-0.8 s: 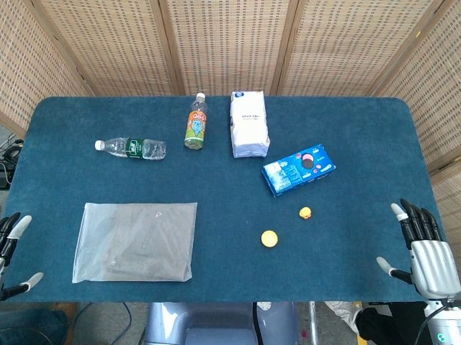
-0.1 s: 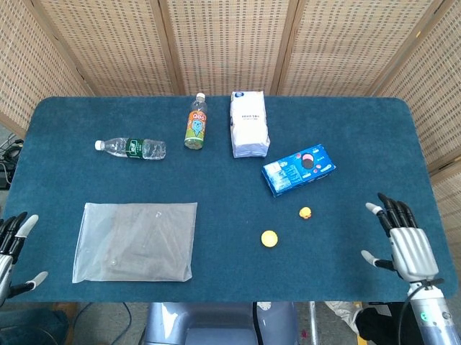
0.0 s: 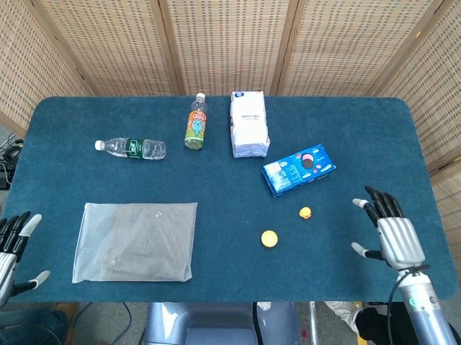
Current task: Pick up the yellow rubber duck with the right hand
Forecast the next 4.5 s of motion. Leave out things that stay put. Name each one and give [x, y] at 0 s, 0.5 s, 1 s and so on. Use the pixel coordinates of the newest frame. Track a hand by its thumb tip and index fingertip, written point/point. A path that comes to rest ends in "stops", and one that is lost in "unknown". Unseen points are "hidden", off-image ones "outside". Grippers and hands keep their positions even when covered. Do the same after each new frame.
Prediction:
yellow rubber duck: [305, 213] [305, 213] [305, 213] [305, 213] [306, 213] [296, 217] [276, 231] [268, 238] stops
left robot hand: [49, 272]/[40, 215] [55, 266]/[48, 210] stops
right robot hand: [353, 244]/[354, 201] [315, 226]/[313, 202] [305, 222]/[304, 203] [304, 220]/[304, 205] [305, 220]/[306, 207] [294, 224]/[295, 210] [276, 239]/[273, 225] [269, 245]/[265, 233] [269, 245]/[264, 233] [272, 246]/[262, 225]

